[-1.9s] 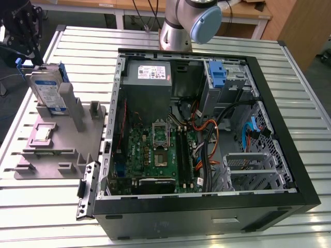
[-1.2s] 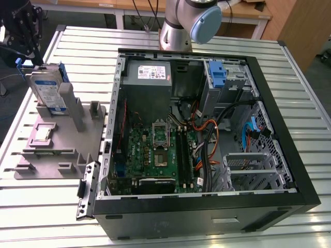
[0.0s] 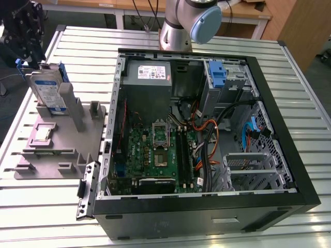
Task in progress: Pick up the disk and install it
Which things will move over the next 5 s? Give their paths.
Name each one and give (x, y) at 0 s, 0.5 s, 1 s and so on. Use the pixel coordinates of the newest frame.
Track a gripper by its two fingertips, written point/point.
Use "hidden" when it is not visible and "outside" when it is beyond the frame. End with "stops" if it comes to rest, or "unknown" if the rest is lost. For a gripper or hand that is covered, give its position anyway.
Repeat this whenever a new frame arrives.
black robot gripper: (35, 69)/(42, 60) (35, 69)/(42, 60) (35, 70)/(43, 60) (36, 70)/(43, 60) (36, 71)/(43, 61) (37, 72)/(44, 61) (36, 72)/(44, 61) (36, 73)/(44, 61) (37, 74)/(44, 62) (38, 76)/(45, 63) (39, 78)/(46, 65)

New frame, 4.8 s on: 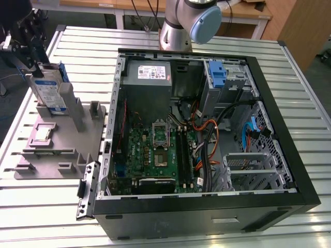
black robot gripper: (39, 78)/(46, 65) (40, 80)/(47, 66) (41, 81)/(47, 68) (41, 82)/(48, 68) (42, 82)/(48, 68) (42, 82)/(48, 68) (42, 82)/(48, 69) (42, 83)/(49, 69) (42, 83)/(49, 69) (42, 83)/(49, 69) (43, 82)/(48, 71)

